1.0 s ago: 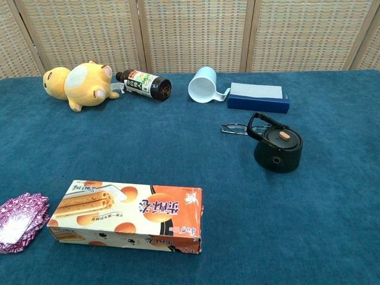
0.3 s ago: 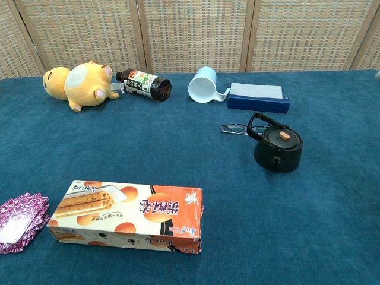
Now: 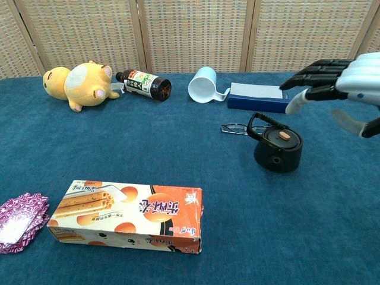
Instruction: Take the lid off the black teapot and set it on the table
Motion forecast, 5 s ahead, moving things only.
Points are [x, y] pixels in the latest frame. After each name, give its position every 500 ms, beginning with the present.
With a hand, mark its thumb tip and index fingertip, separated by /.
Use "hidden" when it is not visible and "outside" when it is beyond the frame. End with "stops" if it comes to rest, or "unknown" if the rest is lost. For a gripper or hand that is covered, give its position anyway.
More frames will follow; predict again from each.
black teapot: [277, 146] [277, 146] [277, 146] [291, 140] [311, 134] [323, 132] stops
black teapot lid with orange knob: [282, 138] hidden hidden [297, 134] [317, 128] [328, 126] stops
five-fingered robot hand: [333, 113]/[288, 112] [274, 144]/[241, 149] [277, 147]/[247, 150] [285, 135]/[268, 135] [316, 116]/[296, 116] [335, 107]/[307, 103] [329, 113]/[301, 90] [324, 119]/[307, 102] [325, 123]/[314, 114] [324, 124]/[316, 118] [327, 127]/[319, 122]

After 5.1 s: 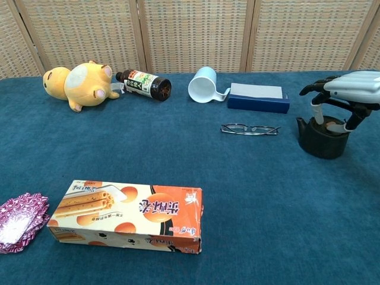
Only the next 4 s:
black teapot: [324, 132] [325, 132] [330, 131] [332, 131] stops
black teapot lid with orange knob: [329, 126] [331, 126] [335, 125] [336, 125] [332, 122] [309, 119] [292, 151] [285, 165] [285, 165]
five-fingered robot hand: [328, 128]/[320, 123] [331, 128]/[324, 124] [337, 128]/[330, 123] [338, 126]/[332, 122] [334, 122]/[328, 118] [315, 119]/[306, 113] [298, 151]/[289, 147] [310, 148]/[271, 117] outside

